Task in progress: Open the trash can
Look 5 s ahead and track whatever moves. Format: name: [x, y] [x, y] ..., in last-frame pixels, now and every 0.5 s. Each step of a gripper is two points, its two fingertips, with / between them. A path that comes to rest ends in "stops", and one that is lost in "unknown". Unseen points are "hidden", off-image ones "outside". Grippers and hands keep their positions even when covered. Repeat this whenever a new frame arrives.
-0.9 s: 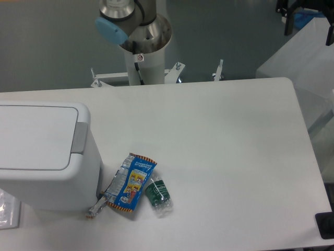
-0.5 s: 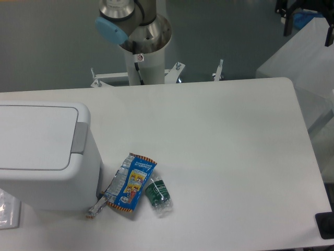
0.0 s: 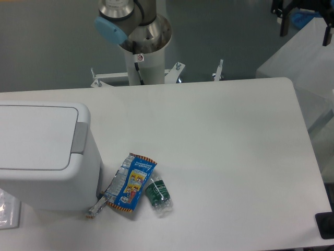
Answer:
gripper: [330, 42]/[287, 35] [319, 44]/[275, 37] [275, 69]/[230, 61] [216, 95]/[172, 91] [156, 114]/[114, 109] [138, 126]/[96, 122] [127, 147]/[86, 142] [125, 148]/[84, 143] [122, 147]/[81, 142] stops

